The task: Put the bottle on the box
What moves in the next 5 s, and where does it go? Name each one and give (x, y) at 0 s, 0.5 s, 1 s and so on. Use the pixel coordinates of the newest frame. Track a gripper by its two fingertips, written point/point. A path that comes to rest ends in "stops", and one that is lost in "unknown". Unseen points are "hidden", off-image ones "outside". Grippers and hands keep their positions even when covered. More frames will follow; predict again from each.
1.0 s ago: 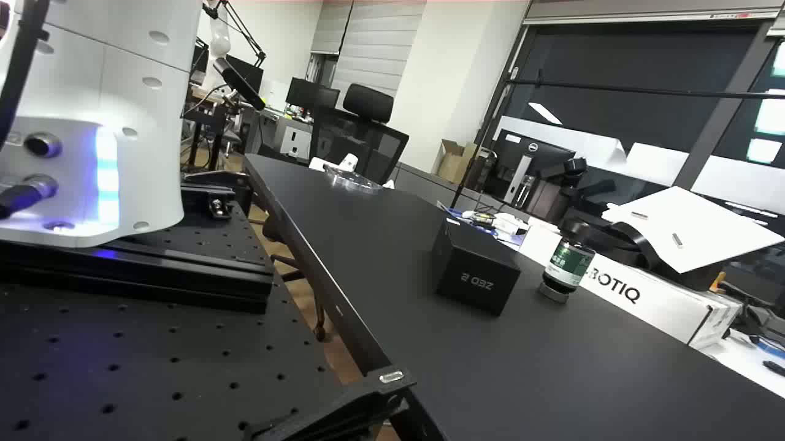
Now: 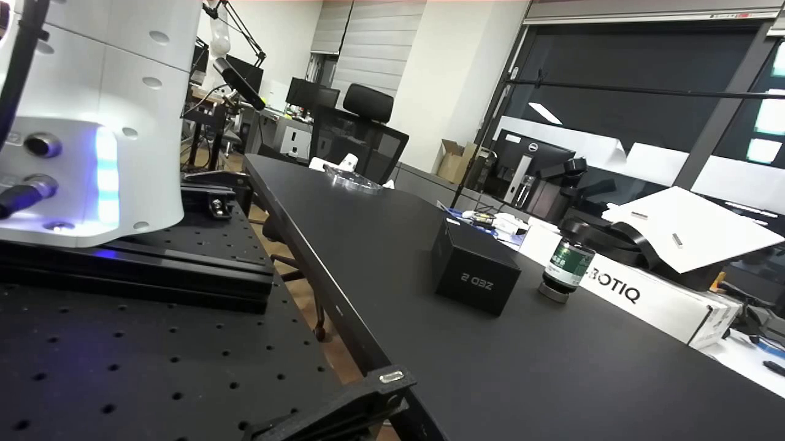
gripper: outside outside outside (716, 5)/(658, 31) (717, 9)/(661, 33) (654, 120)/(622, 130) (605, 190)/(590, 190) (611, 218)/(601, 215) (614, 226)/(605, 223) (611, 226)/(602, 222) (605, 234)/(597, 226)

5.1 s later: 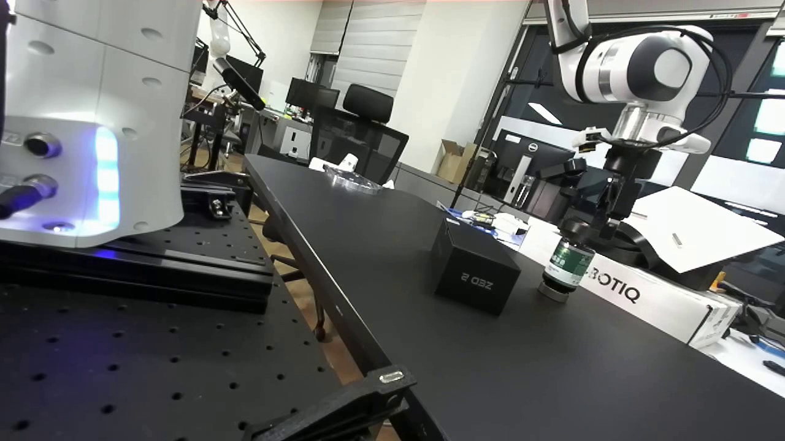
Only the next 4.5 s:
green-labelled bottle: (568, 262) (568, 262) (568, 262) (571, 255) (582, 233) (578, 206) (551, 188) (518, 190) (501, 201) (499, 203)
gripper: (604, 237)/(596, 229) (591, 251)/(585, 242) (586, 256)/(580, 247) (577, 263)/(572, 255) (591, 236)/(587, 230) (594, 205)/(585, 201) (570, 177)/(557, 175) (533, 184)/(520, 180) (513, 201)/(503, 193) (529, 186)/(512, 175)

